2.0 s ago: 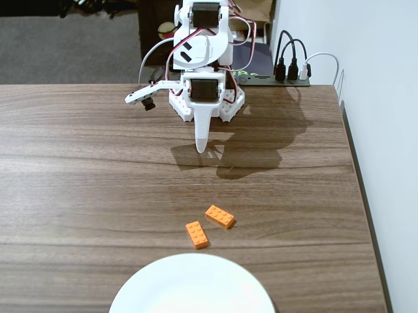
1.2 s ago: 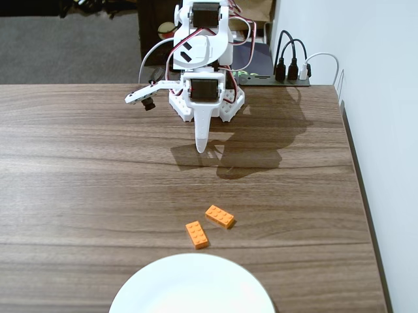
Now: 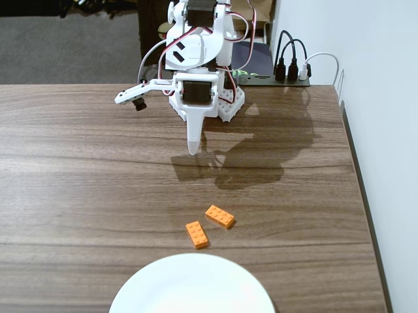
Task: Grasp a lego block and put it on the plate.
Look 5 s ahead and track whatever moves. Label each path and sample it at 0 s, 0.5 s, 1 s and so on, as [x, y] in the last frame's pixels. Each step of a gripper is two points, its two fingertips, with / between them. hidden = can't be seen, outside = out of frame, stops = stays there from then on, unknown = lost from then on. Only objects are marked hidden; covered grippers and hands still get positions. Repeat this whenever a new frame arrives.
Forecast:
orange lego brick: [197, 235] [197, 235] [197, 235] [197, 235] [197, 235] [197, 235] hidden hidden hidden hidden [175, 241]
gripper: [193, 154]/[193, 154] [169, 164]/[169, 164] [152, 184]/[152, 184] [164, 203]/[166, 203] [171, 211]/[195, 214] [173, 224]/[202, 226] [183, 232]/[212, 233] [182, 239]/[205, 240] [182, 237]/[191, 238] [183, 226]/[191, 227] [171, 243]/[181, 245]

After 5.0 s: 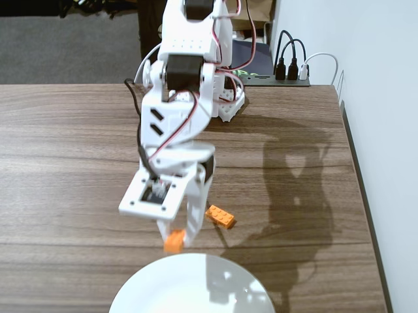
orange lego brick: [175, 241] [187, 280] [191, 286] [193, 294] [193, 298] stops
gripper: [171, 243]/[181, 245] [183, 283]/[192, 285] [189, 290]/[198, 292] [190, 289]/[207, 295] [190, 250]/[207, 257] [201, 191]/[208, 193] [211, 162]/[211, 162] [205, 158]/[205, 158] [205, 156]/[205, 156] [201, 152]/[201, 152] [200, 152]/[200, 152]

